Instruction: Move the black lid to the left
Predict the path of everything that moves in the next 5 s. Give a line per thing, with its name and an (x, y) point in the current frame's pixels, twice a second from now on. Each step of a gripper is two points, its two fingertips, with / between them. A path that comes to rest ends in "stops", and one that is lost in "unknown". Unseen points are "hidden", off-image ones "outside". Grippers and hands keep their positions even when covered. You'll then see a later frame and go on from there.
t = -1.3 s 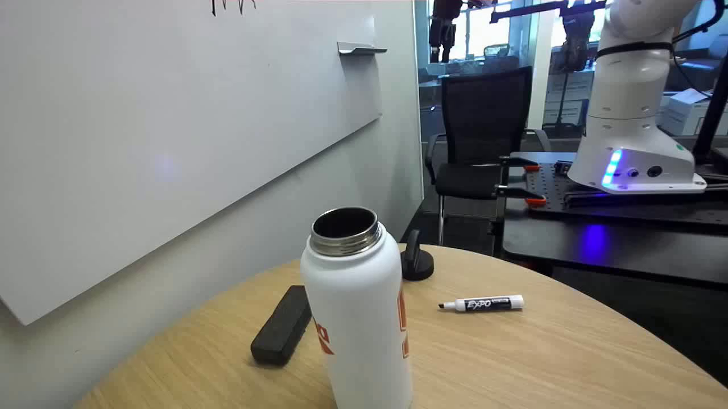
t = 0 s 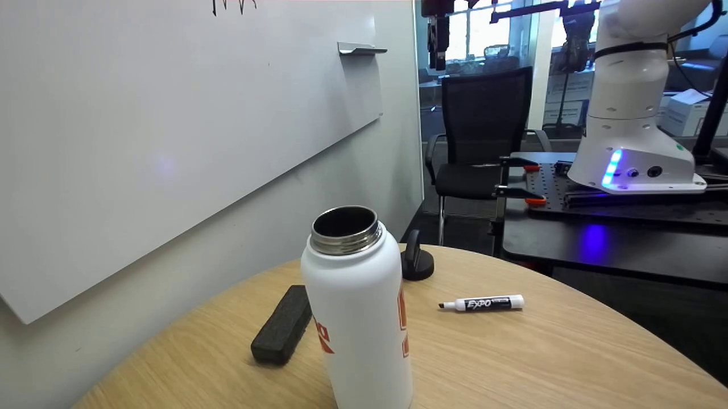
black lid with loop handle: (416, 259) (416, 259) (416, 259) (416, 259) (416, 259) (416, 259) (416, 259) (417, 259) (422, 260) (426, 261) (458, 264)
gripper: (433, 68)/(440, 70) (437, 63)/(458, 66) (434, 64)/(462, 67) (430, 84)/(478, 91) (402, 135)/(459, 141) (396, 146)/(453, 152) (391, 194)/(442, 200) (400, 225)/(448, 229) (410, 250)/(445, 252) (418, 258)/(429, 258) (451, 266)/(457, 266)

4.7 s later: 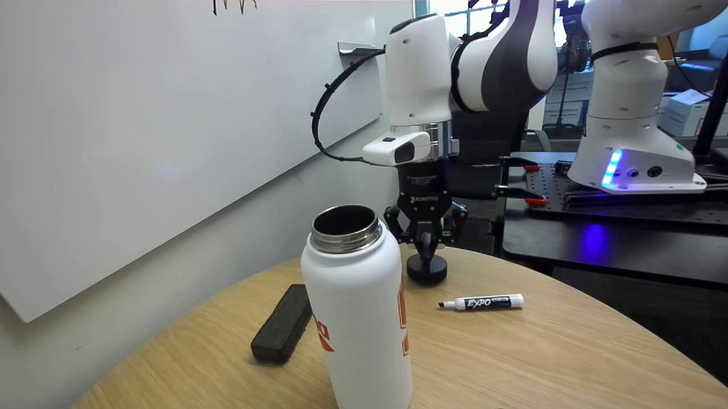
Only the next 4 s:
black lid with loop handle: (427, 262) (488, 267) (594, 283) (630, 311) (666, 339) (676, 373) (671, 402) stops
gripper: (423, 260)/(429, 260) (484, 262)/(491, 262) (590, 277)/(598, 276) (597, 282)/(605, 281) (675, 319)/(683, 317) (670, 382)/(678, 378) outside outside (608, 307)/(696, 289)

